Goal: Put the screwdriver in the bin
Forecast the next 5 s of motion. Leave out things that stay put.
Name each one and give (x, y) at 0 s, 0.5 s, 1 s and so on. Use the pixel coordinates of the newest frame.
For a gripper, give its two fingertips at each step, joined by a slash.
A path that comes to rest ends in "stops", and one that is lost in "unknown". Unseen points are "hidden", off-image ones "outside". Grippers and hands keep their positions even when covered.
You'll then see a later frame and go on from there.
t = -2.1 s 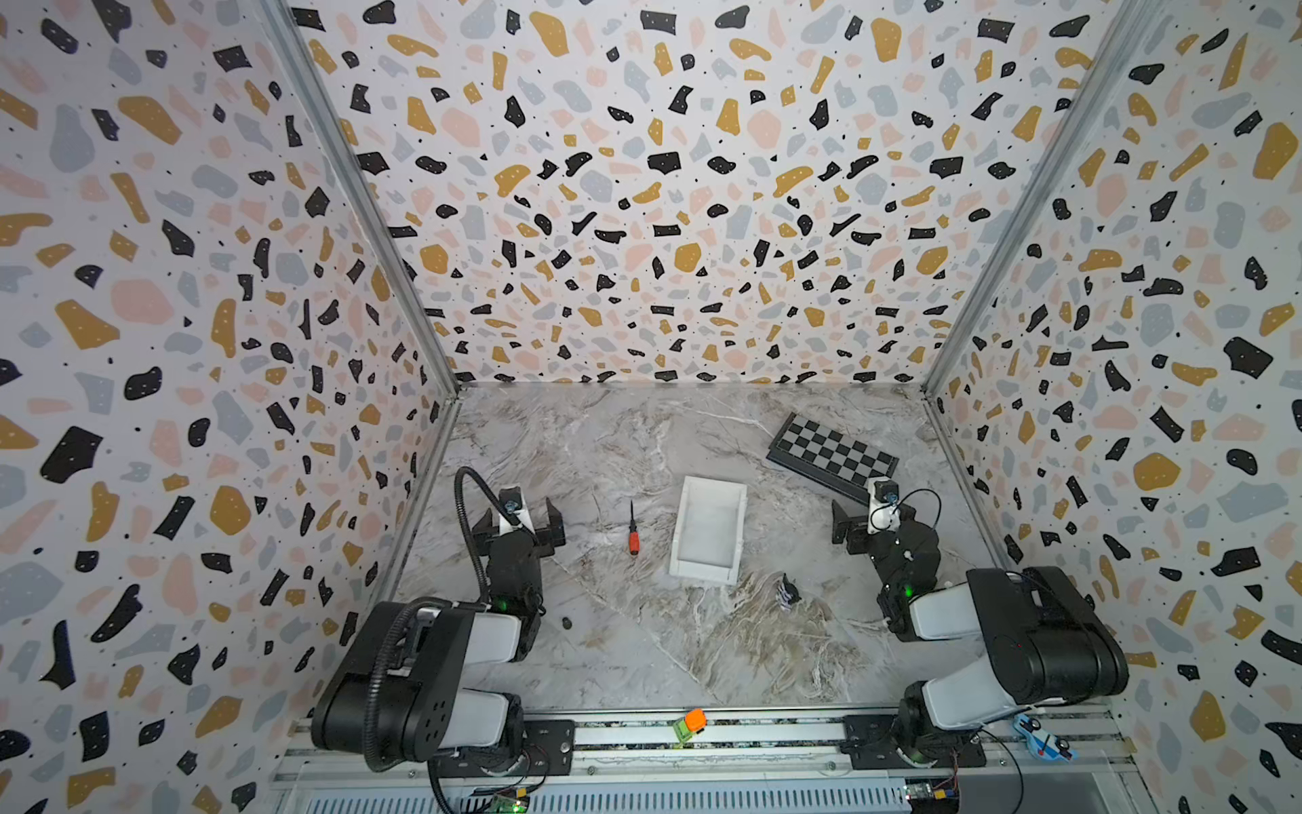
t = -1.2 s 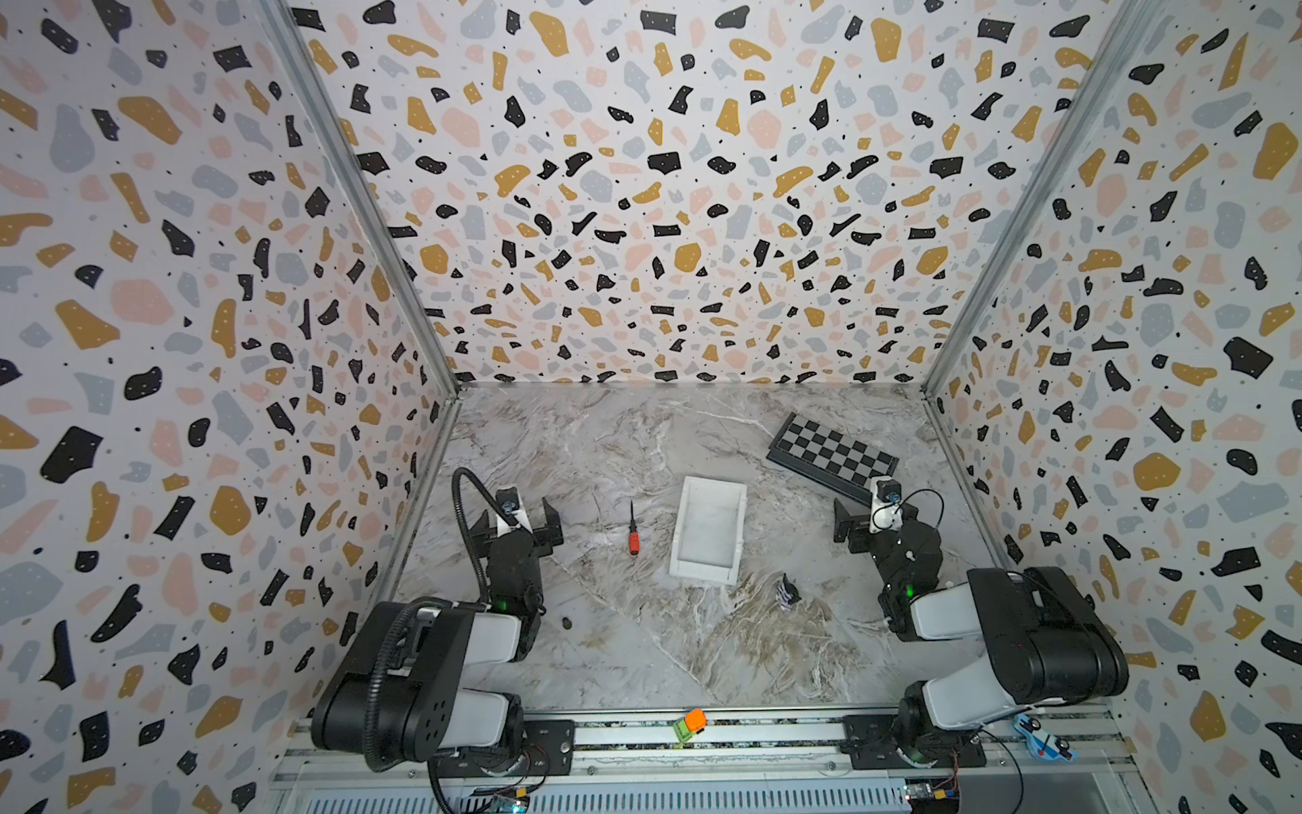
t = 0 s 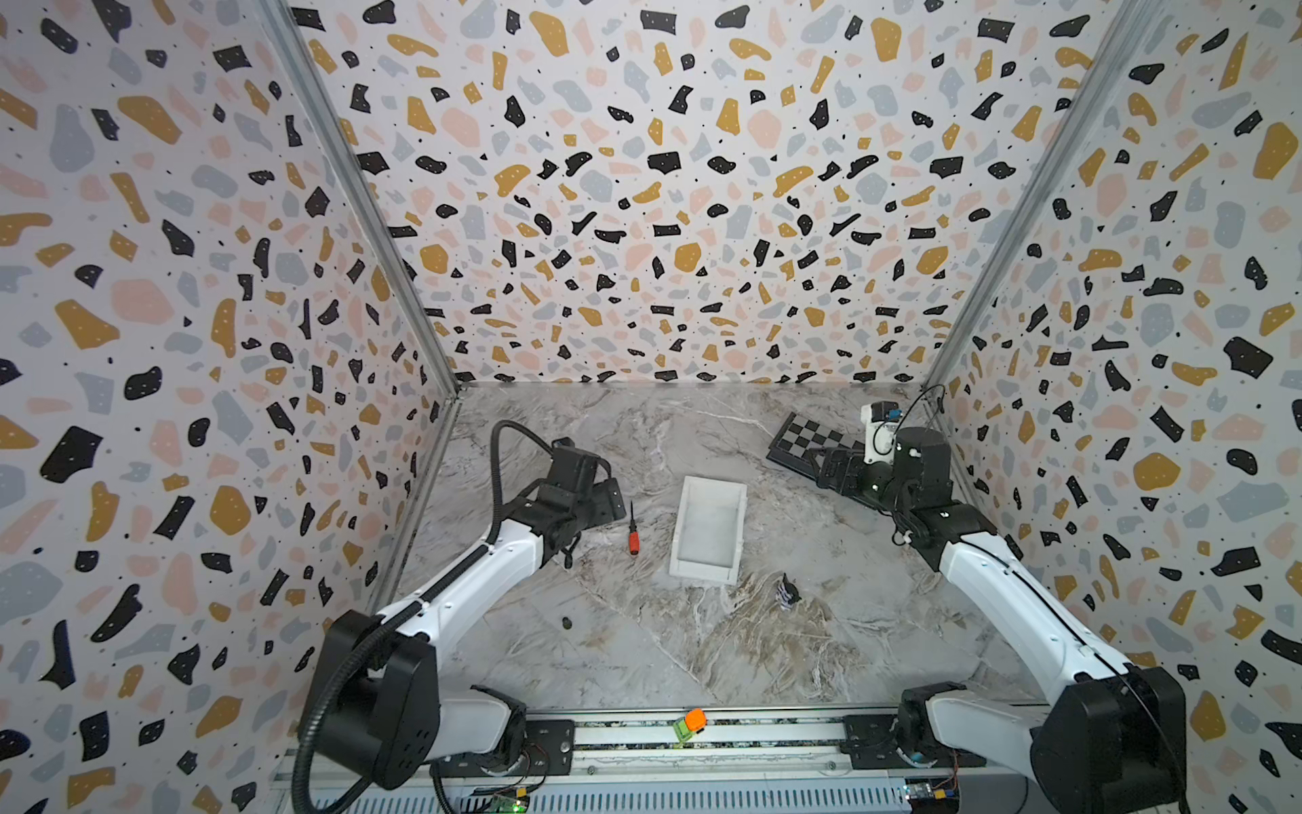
left gripper: (592, 484)/(621, 503) (621, 532)/(647, 545) (621, 537)/(647, 545) (623, 537)/(648, 543) (627, 537)/(644, 541) (637, 523)/(649, 527) (673, 506)/(685, 511) (713, 535)/(724, 541) stops
right gripper: (816, 458)/(846, 452) (804, 478)/(832, 468) (820, 487)/(849, 481) (825, 488)/(854, 482) (832, 488)/(860, 482) stops

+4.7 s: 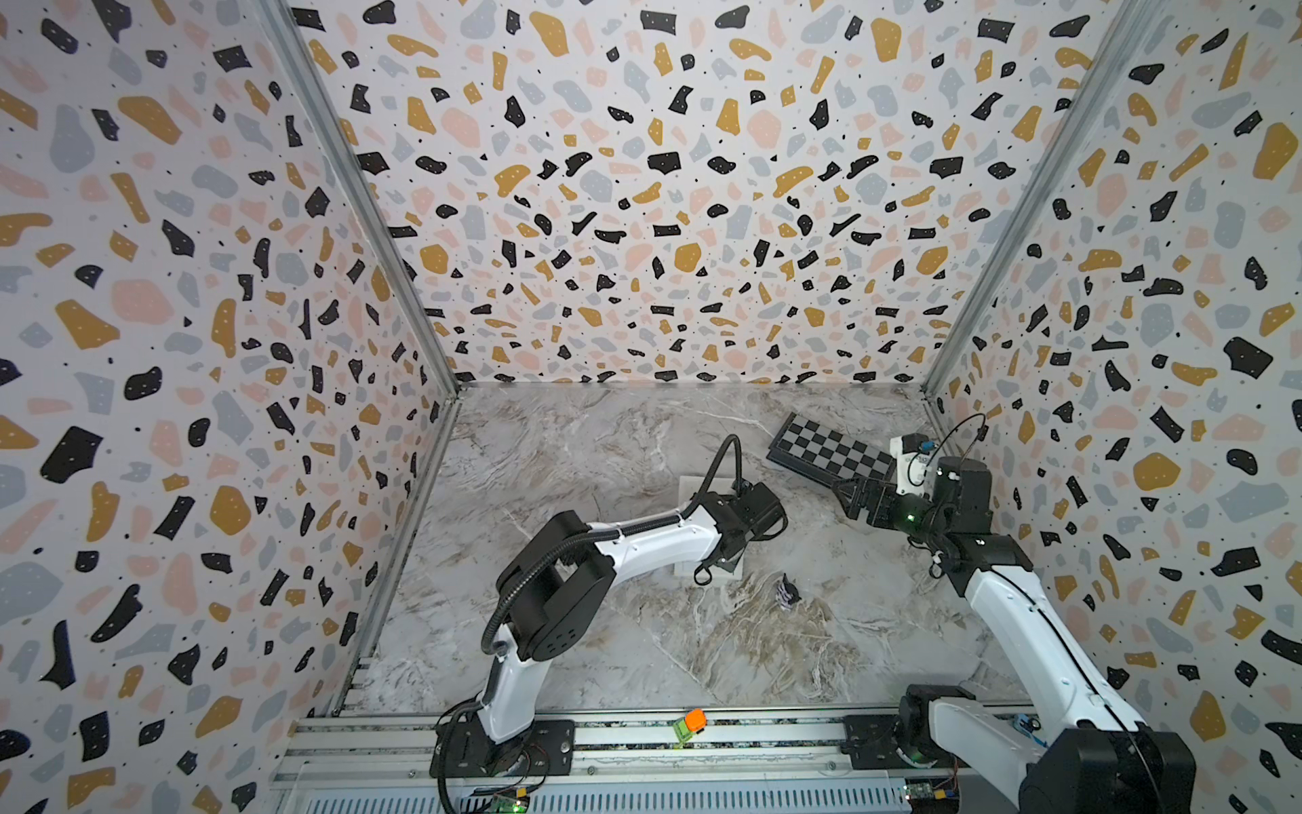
left gripper: (716, 539)/(726, 545) (714, 538)/(731, 547) (719, 524)/(738, 533) (715, 499)/(738, 509) (661, 433)/(691, 441) (561, 409)/(599, 404) (500, 425)/(552, 416) (467, 480)/(528, 466) (469, 505)/(530, 489) (481, 510)/(542, 499) (490, 509)/(549, 501)
right gripper: (836, 486)/(867, 480) (840, 488)/(871, 482) (840, 487)/(871, 481) (838, 484)/(869, 478) (819, 473)/(849, 467) (770, 473)/(801, 465) (792, 468)/(828, 466) (865, 472)/(914, 478) (857, 500)/(911, 504) (846, 503)/(901, 506) (840, 503)/(894, 503)

